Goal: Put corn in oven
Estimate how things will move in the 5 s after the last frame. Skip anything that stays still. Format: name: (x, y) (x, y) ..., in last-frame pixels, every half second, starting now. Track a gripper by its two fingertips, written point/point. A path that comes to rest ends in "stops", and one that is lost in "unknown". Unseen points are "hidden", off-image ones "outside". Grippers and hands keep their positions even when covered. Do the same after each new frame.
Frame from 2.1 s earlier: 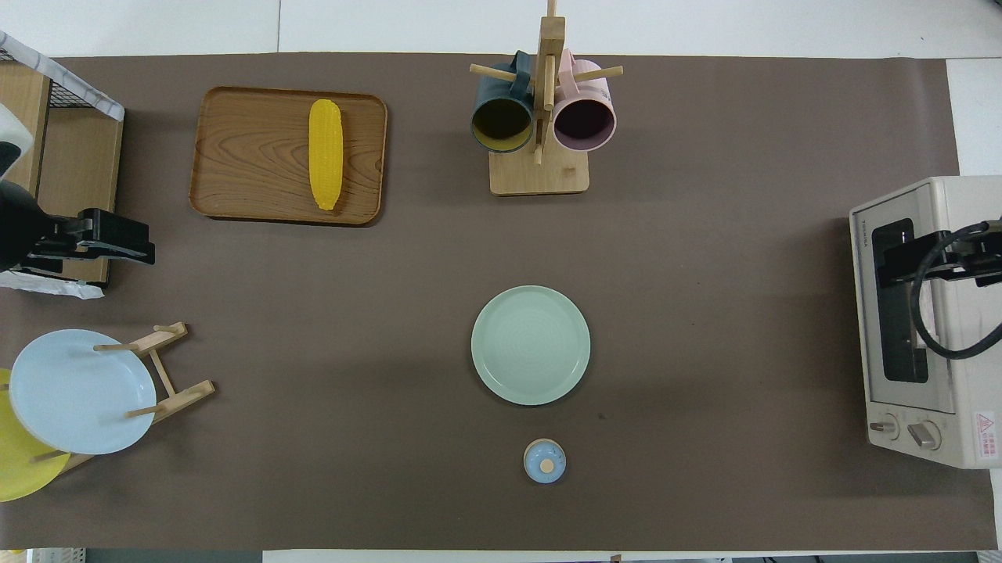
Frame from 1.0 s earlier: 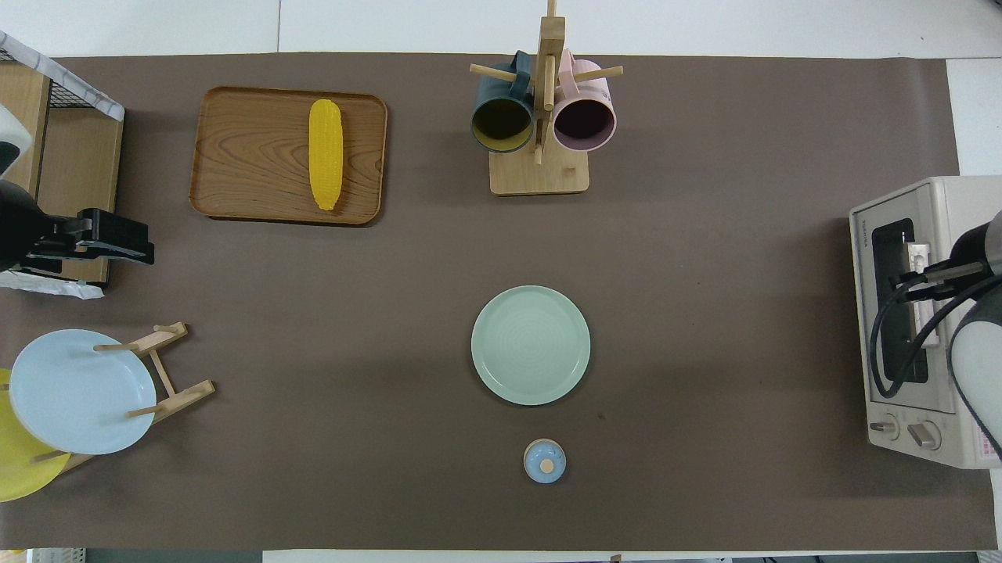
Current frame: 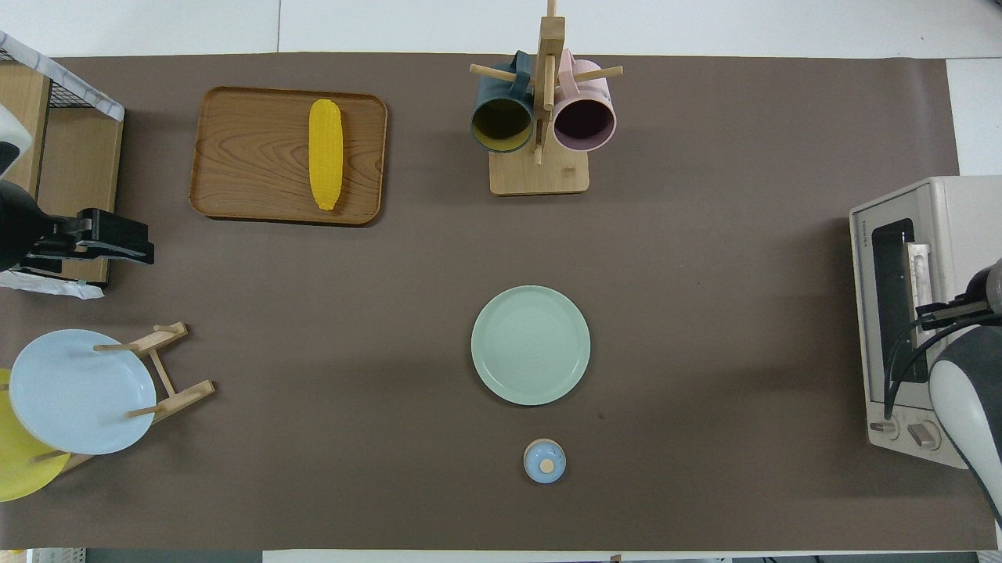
toaster oven door with glass window: (902, 297) (902, 297) (902, 297) (894, 297) (873, 298) (849, 300) (830, 302) (825, 304) (817, 305) stops
robot's left gripper: (143, 252)/(54, 261) (143, 252)/(54, 262) (151, 228)/(65, 238) (244, 200)/(175, 208) (329, 177)/(270, 182) (343, 162)/(287, 166) (336, 150)/(280, 152) (344, 149)/(290, 151) (349, 143)/(296, 145) (347, 144)/(297, 143) (340, 145)/(309, 144)
robot's right gripper: (950, 314)/(949, 314) (941, 310)/(940, 311) (933, 306)/(932, 306) (908, 305)/(907, 306) (866, 303)/(865, 304) (812, 299)/(811, 299) (786, 294)/(786, 294) (774, 295)/(773, 295) (756, 296)/(756, 297) stops

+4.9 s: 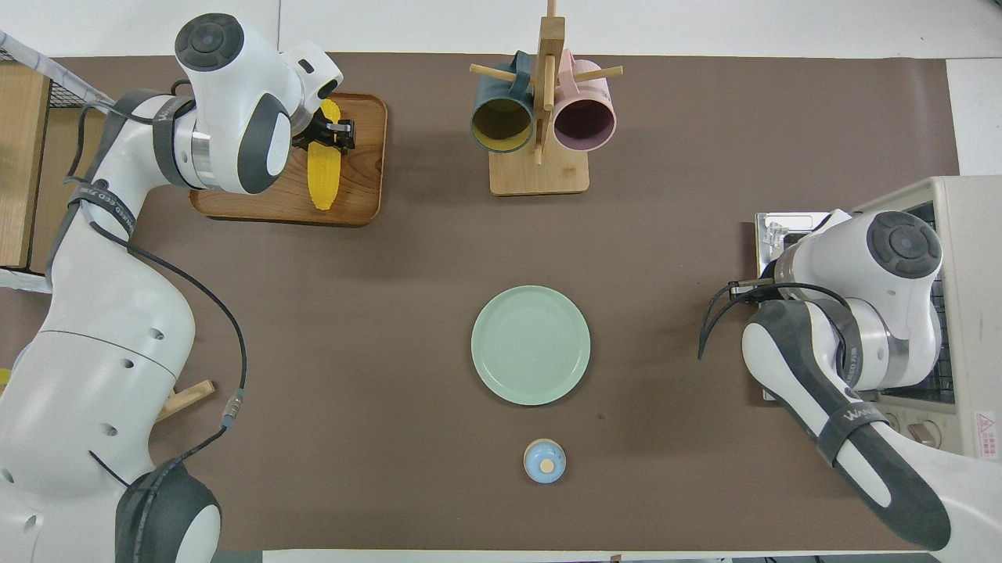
yellow corn cob: (324, 153) (317, 150) (330, 182) (397, 269) (487, 320) (525, 341) stops
robot's left gripper: (340, 145)/(309, 144) (332, 140)/(300, 140) (321, 161)/(285, 167) (413, 247)/(376, 257) (498, 291)/(463, 300) (535, 316)/(502, 320) (545, 326)/(513, 328) (544, 330)/(506, 331) (549, 329)/(494, 330) (502, 308)/(440, 313) (389, 259)/(322, 267)
robot's right gripper: (750, 297)/(749, 297) (725, 298)/(725, 298) (735, 296)/(734, 296) (788, 317)/(788, 317) (824, 325)/(823, 325) (821, 320)/(820, 320) (817, 320)/(796, 321) (845, 318)/(777, 322) (842, 317)/(779, 322) (798, 320)/(756, 323) (686, 339)/(644, 341)

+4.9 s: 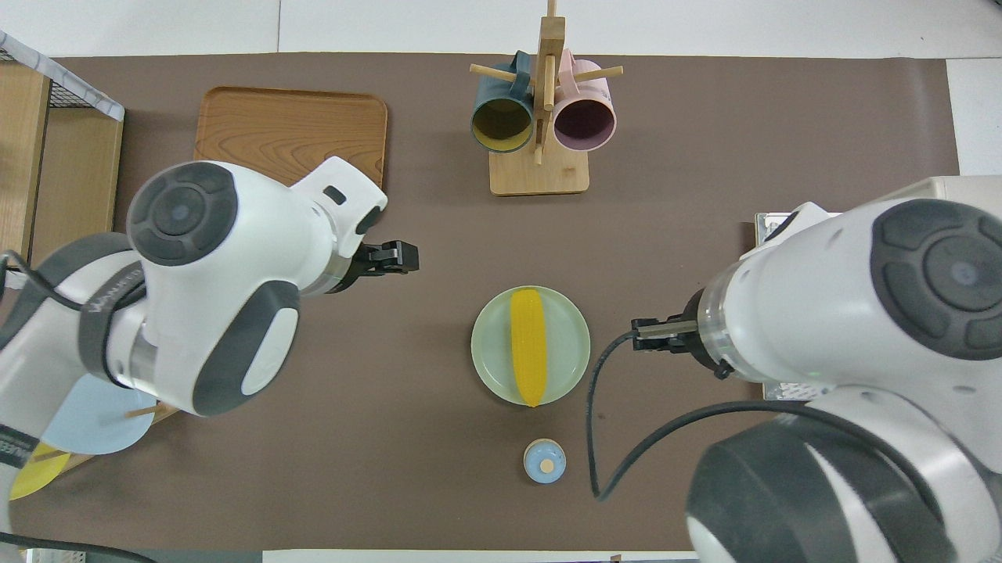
yellow corn cob: (529, 346) hidden (529, 346) (529, 346) (533, 345) (552, 342) (607, 305) (705, 271) hidden hidden hidden
pale green plate: (531, 344) hidden (531, 344) (531, 344) (534, 344) (553, 342) (614, 305) (722, 274) (808, 281) hidden hidden
robot's left gripper: (415, 266)/(349, 274) (265, 239)/(191, 249) (163, 233)/(82, 240) (132, 278)/(46, 282) (151, 260)/(66, 262) (152, 248)/(67, 249) (152, 251)/(67, 252) (152, 252)/(67, 253) (159, 259)/(74, 260) stops
robot's right gripper: (707, 336)/(666, 339) (531, 353)/(494, 352) (465, 345)/(436, 346) (484, 348)/(458, 350) (483, 354)/(480, 355) (503, 349)/(501, 349) (548, 314)/(546, 314) (662, 298)/(660, 298) (737, 285)/(735, 285) (787, 287)/(785, 287) (804, 297)/(802, 298)

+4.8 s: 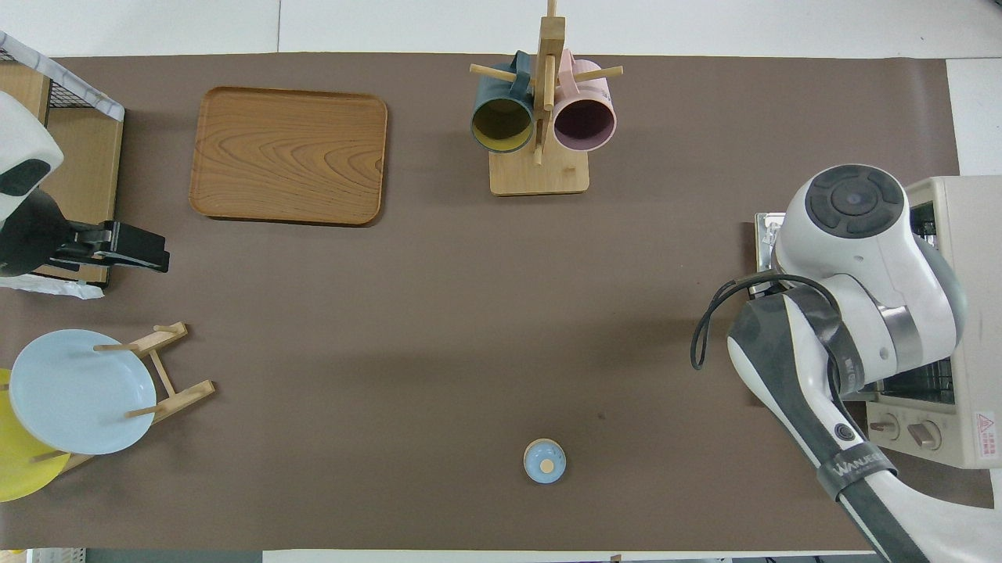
robot's right gripper: (792, 294)/(791, 294) (834, 297)/(832, 297) (844, 299)/(843, 299) (866, 305)/(829, 312) (862, 304)/(821, 311) (849, 286)/(811, 294) (753, 292)/(751, 293) (728, 326)/(727, 326) (730, 344)/(730, 344) (746, 349)/(745, 349) (755, 351)/(755, 351)

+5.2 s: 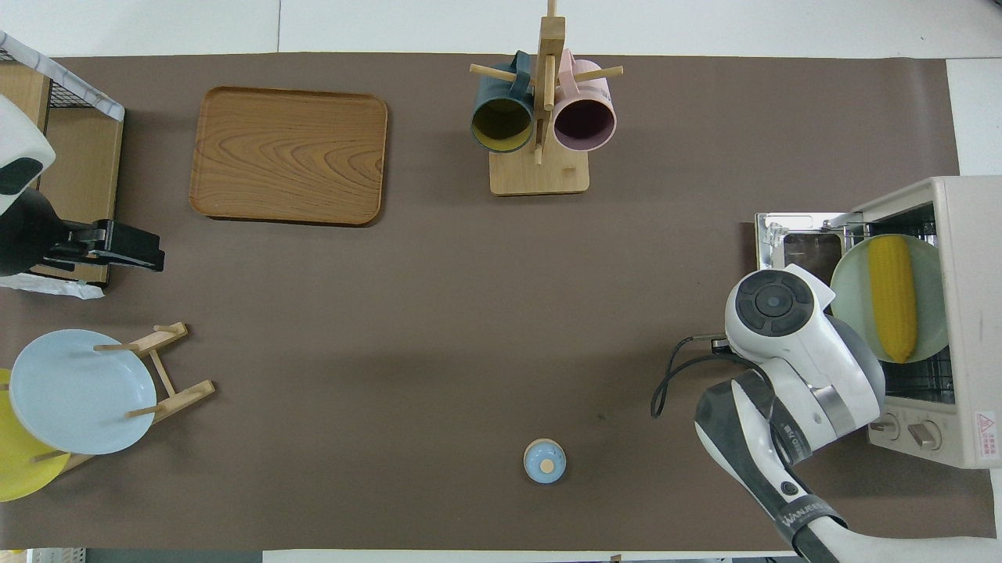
yellow corn cob: (892, 297) (908, 297) (923, 297) hidden hidden hidden hidden hidden hidden hidden hidden
toaster oven door with glass window: (811, 306) hidden hidden (902, 297) stops
robot's right gripper: (758, 350)/(757, 350) (784, 341)/(784, 341) (851, 326)/(850, 326) (946, 323)/(945, 323) (945, 323)/(944, 323) (960, 324)/(959, 324) (972, 316)/(971, 316) (937, 315)/(928, 316) (967, 306)/(893, 311) (948, 292)/(861, 295) (952, 289)/(864, 291)

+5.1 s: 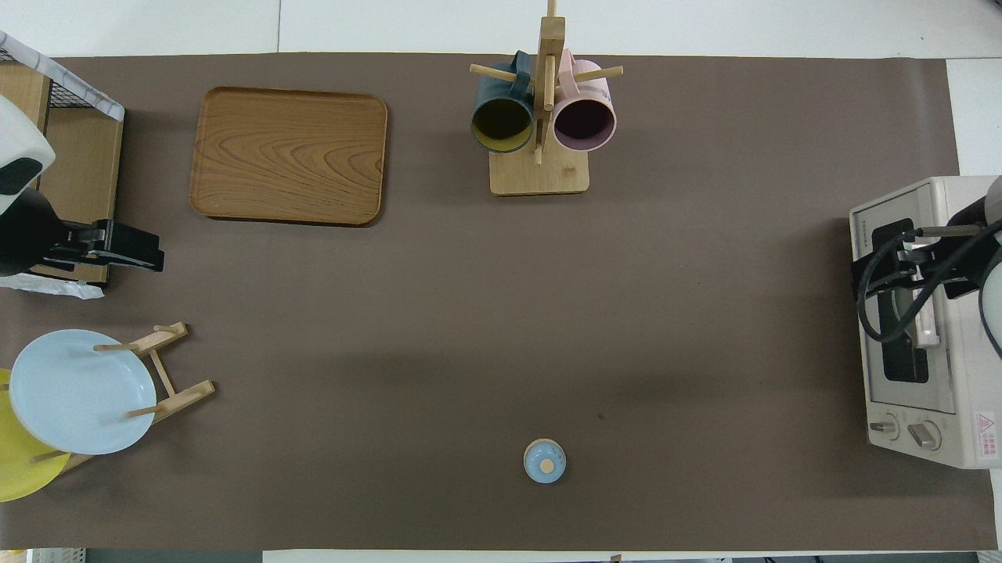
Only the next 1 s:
robot's right gripper: (952, 289)/(865, 290) (970, 282)/(883, 280) (969, 280)/(882, 279)

